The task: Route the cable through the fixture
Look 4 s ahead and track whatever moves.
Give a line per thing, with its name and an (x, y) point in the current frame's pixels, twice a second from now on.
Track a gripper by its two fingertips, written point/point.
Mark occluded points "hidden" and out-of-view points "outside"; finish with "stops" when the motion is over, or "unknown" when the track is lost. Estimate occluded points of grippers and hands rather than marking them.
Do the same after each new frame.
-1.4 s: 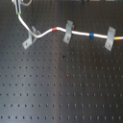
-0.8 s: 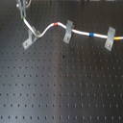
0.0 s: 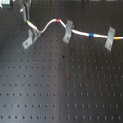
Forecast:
robot gripper: (26, 22)/(28, 21) (21, 21)/(24, 20) (19, 21)/(22, 20) (20, 24)/(23, 22) (20, 24)/(23, 23) (21, 26)/(24, 25) (22, 29)/(25, 28) (31, 32)/(34, 31) (32, 32)/(35, 31)

